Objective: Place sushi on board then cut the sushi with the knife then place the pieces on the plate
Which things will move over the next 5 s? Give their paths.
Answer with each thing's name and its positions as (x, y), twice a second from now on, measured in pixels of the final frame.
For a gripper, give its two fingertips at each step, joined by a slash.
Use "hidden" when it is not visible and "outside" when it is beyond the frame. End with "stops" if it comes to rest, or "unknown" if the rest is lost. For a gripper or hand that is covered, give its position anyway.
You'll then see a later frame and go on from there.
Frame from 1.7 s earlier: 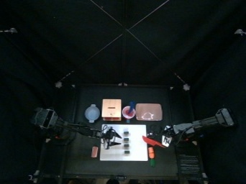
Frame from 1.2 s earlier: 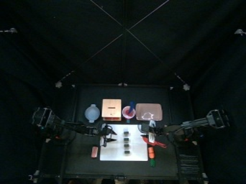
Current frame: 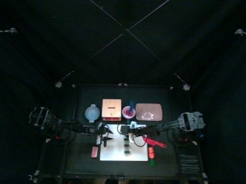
dark green sushi piece: (126, 133) hidden hidden hidden hidden (142, 114) stops
robot's right gripper: (124, 137)/(125, 129) (124, 137)/(125, 130) (127, 133)/(128, 128) (137, 122)/(139, 118) (139, 116)/(142, 113) (139, 115)/(144, 110) (131, 129)/(133, 122) (125, 141)/(126, 133) (125, 143)/(126, 135) (126, 141)/(127, 136) (135, 125)/(137, 121)

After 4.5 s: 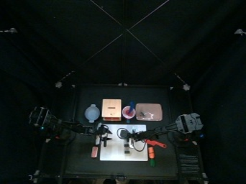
dark green sushi piece: (126, 140) hidden hidden hidden (149, 113) stops
robot's right gripper: (126, 141)/(127, 136) (135, 125)/(137, 121) (144, 114)/(147, 110) (145, 114)/(150, 110) (140, 118)/(144, 113) (128, 141)/(129, 133) (125, 150)/(125, 141) (125, 148)/(126, 142) (132, 135)/(133, 130) (146, 115)/(149, 112) (151, 112)/(154, 109)

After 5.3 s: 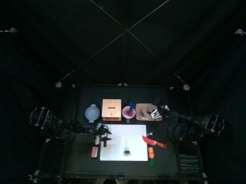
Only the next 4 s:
robot's right gripper: (151, 113)/(155, 111) (148, 113)/(154, 109) (135, 133)/(138, 126) (127, 154)/(127, 145) (125, 156)/(126, 148) (126, 151)/(127, 146) (142, 121)/(145, 117) (150, 106)/(154, 104) (151, 108)/(157, 105)

